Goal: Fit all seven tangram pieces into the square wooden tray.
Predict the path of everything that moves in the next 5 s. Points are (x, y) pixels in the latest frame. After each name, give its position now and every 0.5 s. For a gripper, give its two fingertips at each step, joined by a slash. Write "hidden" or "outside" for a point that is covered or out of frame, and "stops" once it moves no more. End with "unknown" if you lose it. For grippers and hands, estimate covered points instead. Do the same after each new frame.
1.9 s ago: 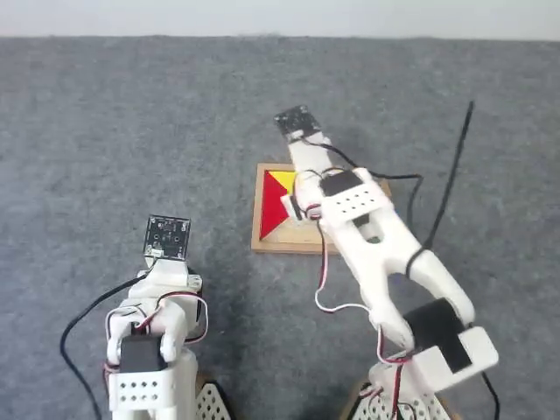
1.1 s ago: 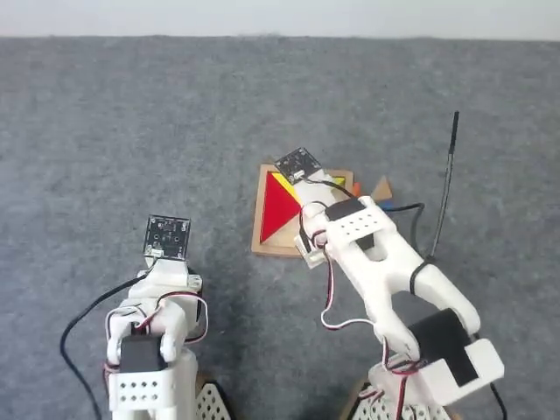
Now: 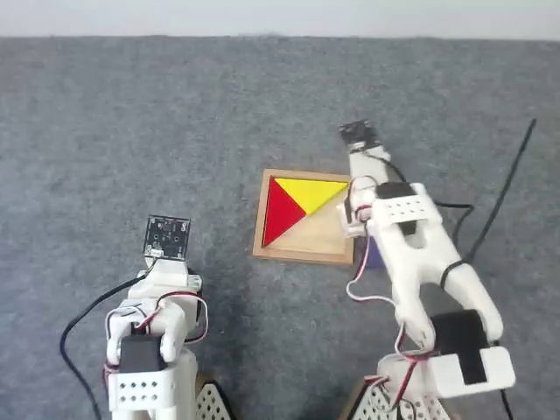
orange parallelogram: hidden hidden (369, 212) hidden hidden hidden hidden hidden hidden (344, 212) (332, 220)
right gripper: (361, 208)/(371, 206) (361, 208)/(375, 205) (361, 208)/(379, 205) (366, 211)/(386, 207) (369, 205)/(387, 202) (375, 192)/(393, 191) (380, 188)/(397, 186) (347, 197)/(364, 193) (345, 204)/(362, 199) (335, 208)/(354, 202) (323, 214)/(340, 207)

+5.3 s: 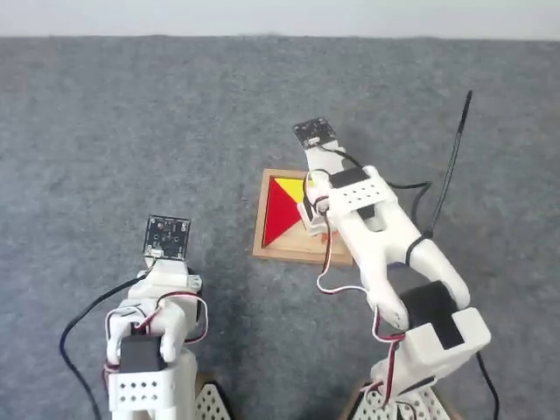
orange parallelogram: (332, 220) (336, 211) stops
right gripper: (325, 218)/(340, 212) (341, 204)/(353, 200) (342, 197)/(354, 193) (369, 200)/(381, 198) (386, 209)/(397, 207) (394, 216)/(408, 214) (389, 218)/(406, 215) (369, 213)/(389, 209) stops

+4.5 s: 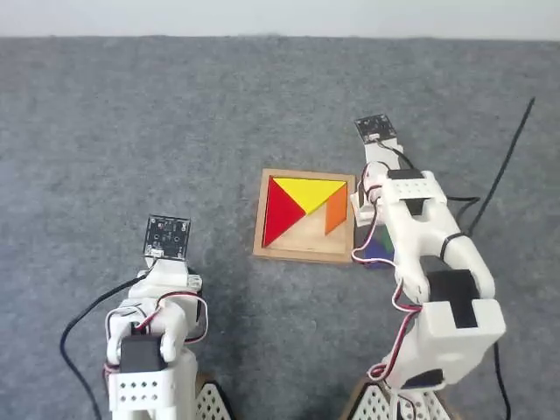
purple triangle: (377, 255) (377, 256) (376, 256) (376, 256) (376, 256) (376, 256) (376, 256) (376, 256) (372, 262) (367, 269) (367, 269)
green square: (396, 238) hidden hidden hidden hidden hidden hidden hidden (403, 252) (405, 258) (405, 258)
right gripper: (371, 213)/(389, 209) (368, 213)/(386, 208) (365, 205)/(383, 201) (362, 213)/(381, 209) (370, 224)/(390, 220) (378, 235)/(399, 231) (377, 232)/(399, 228) (375, 229)/(398, 224) (377, 221)/(398, 217) (379, 212)/(400, 209) (375, 234)/(397, 229)

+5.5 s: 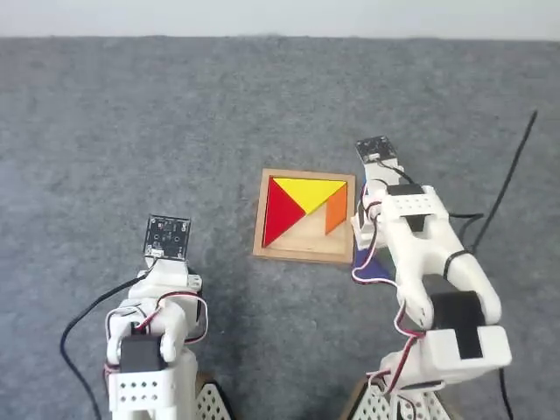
right gripper: (372, 233)/(389, 228) (392, 209)/(408, 207) (347, 214)/(358, 205) (321, 215)/(328, 201) (315, 217)/(314, 201) (316, 223)/(305, 208) (297, 200)/(297, 181) (303, 192)/(313, 178) (311, 206)/(320, 195) (319, 221)/(327, 212) (324, 229)/(332, 222)

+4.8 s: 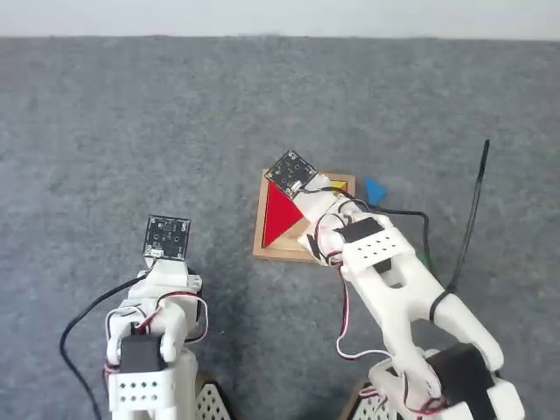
small brown triangle: (305, 227) (305, 227) (305, 227) (317, 226) hidden hidden hidden hidden (319, 229) hidden hidden
right gripper: (324, 229)/(332, 222) (324, 229)/(332, 222) (323, 239)/(331, 232) (333, 217)/(340, 210) (309, 225)/(317, 218) (314, 224)/(322, 217) (318, 222)/(326, 215) (321, 220)/(329, 214) (325, 219)/(333, 212) (310, 233)/(317, 226) (300, 243)/(307, 235)

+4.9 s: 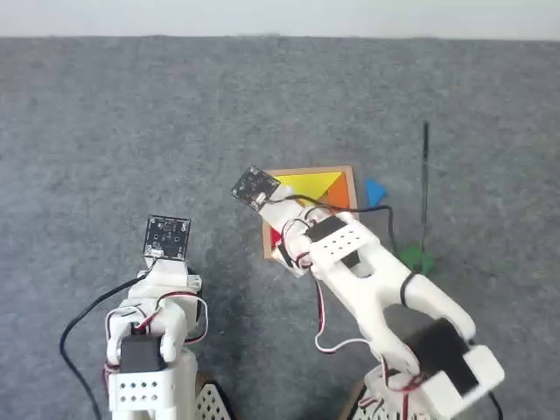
right gripper: (297, 245)/(304, 237) (308, 234)/(315, 226) (318, 222)/(326, 215) (327, 215)/(334, 208) (351, 206)/(359, 200) (377, 218)/(386, 213) (383, 228)/(394, 222) (389, 240)/(403, 232) (394, 250)/(411, 240) (396, 251)/(415, 241) (399, 253)/(418, 242)

